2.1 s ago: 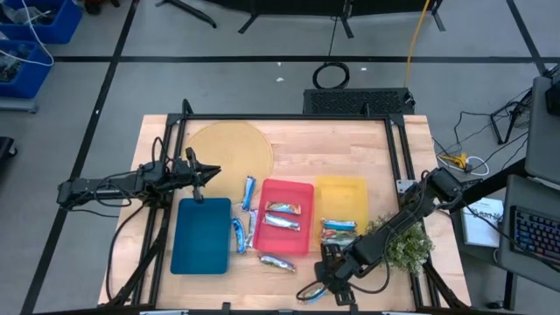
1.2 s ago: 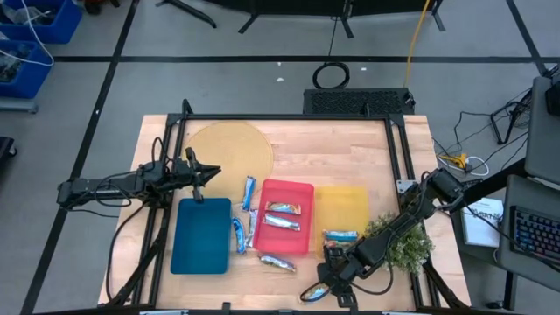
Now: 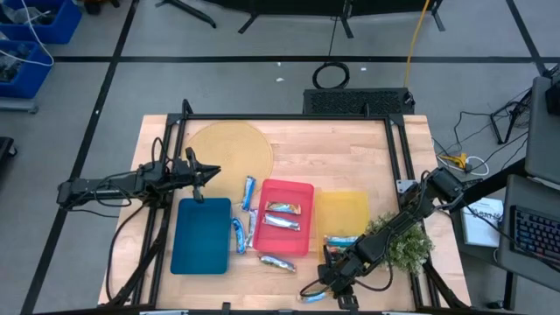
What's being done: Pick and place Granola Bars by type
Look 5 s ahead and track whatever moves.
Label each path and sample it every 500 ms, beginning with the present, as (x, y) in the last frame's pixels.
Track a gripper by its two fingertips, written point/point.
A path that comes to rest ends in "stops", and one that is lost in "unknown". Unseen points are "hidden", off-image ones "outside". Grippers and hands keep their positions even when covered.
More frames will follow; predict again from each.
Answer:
robot's left gripper: (221, 167)/(221, 170) (221, 167)/(221, 169) (230, 190)/(229, 193) (260, 211)/(259, 214) (276, 227)/(275, 230) (293, 271)/(291, 274) (304, 297)/(302, 299) (308, 278)/(304, 287) (309, 288)/(302, 303) (309, 291)/(304, 303) (304, 288)/(298, 296)
robot's right gripper: (333, 298)/(332, 292) (315, 301)/(311, 294) (315, 255)/(313, 247) (345, 177)/(347, 171) (354, 168)/(356, 163) stops

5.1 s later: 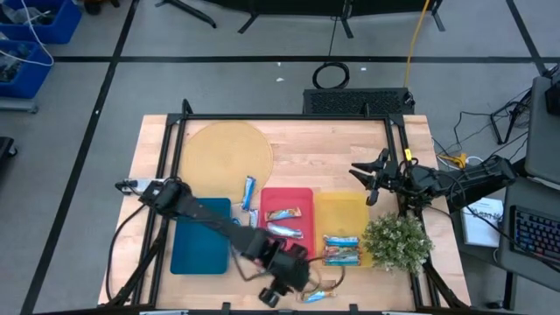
robot's left gripper: (299, 282)/(293, 291) (280, 264)/(275, 273) (277, 264)/(272, 273) (265, 265)/(261, 273) (261, 272)/(259, 276) (257, 269)/(254, 275) (248, 272)/(243, 285) (248, 269)/(245, 279) (248, 271)/(248, 273) (267, 252)/(267, 253) (273, 200)/(273, 201)

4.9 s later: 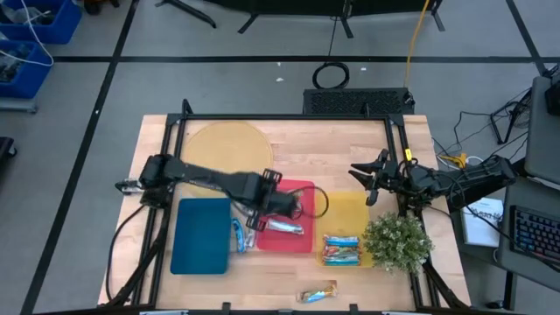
gold and blue granola bar: (317, 293) (317, 293) (317, 293) (317, 293) (317, 293) (311, 293) (304, 294) (282, 290) (265, 287) (266, 285) (270, 285)
robot's left gripper: (270, 203)/(270, 204) (274, 195)/(272, 200) (284, 247)/(279, 254) (296, 291)/(294, 293) (304, 305)/(304, 306) (308, 300)/(308, 300) (294, 294)/(294, 294) (272, 284)/(272, 284) (258, 283)/(258, 283) (272, 276)/(269, 284) (267, 276)/(263, 290)

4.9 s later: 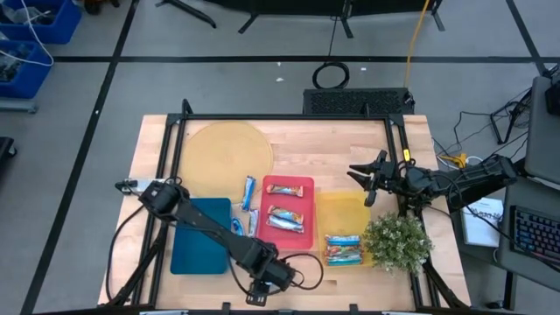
robot's left gripper: (268, 275)/(265, 289) (269, 272)/(266, 286) (267, 276)/(265, 286) (268, 285)/(268, 285) (270, 277)/(270, 278) (266, 269)/(262, 283) (266, 280)/(262, 292) (266, 283)/(264, 291) (266, 287)/(266, 288) (280, 225)/(279, 226) (281, 224)/(279, 228)

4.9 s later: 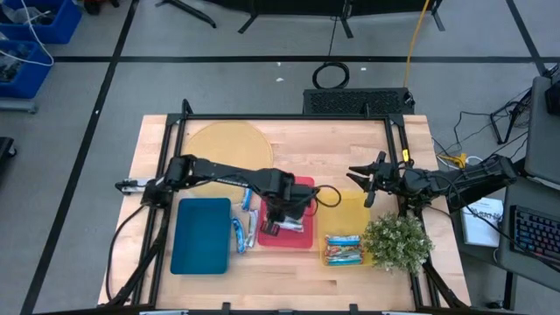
robot's left gripper: (280, 218)/(279, 220) (276, 221)/(274, 227) (263, 192)/(262, 196) (240, 171)/(242, 174) (247, 175)/(248, 177) (246, 176)/(248, 178) (246, 186)/(248, 188) (246, 186)/(250, 191) (245, 183)/(252, 189) (249, 184)/(253, 188) (250, 183)/(250, 183)

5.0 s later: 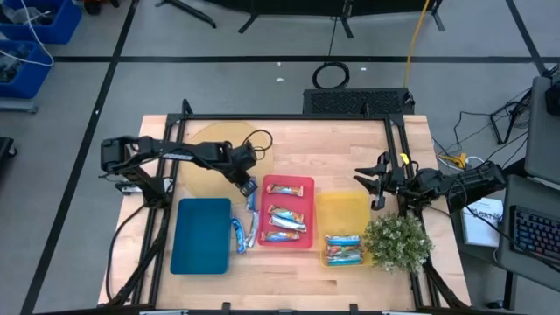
blue granola bar: (251, 194) (239, 189) (233, 186) hidden hidden hidden (205, 207) hidden hidden (200, 219) (200, 219)
robot's left gripper: (250, 183)/(250, 183) (237, 175)/(237, 175) (221, 182)/(221, 183) (228, 183)/(229, 192) (233, 182)/(233, 191) (232, 184)/(232, 185) (219, 192)/(219, 193) (197, 224)/(197, 225) (213, 222)/(214, 231) (239, 217)/(243, 224) (238, 224)/(244, 230)

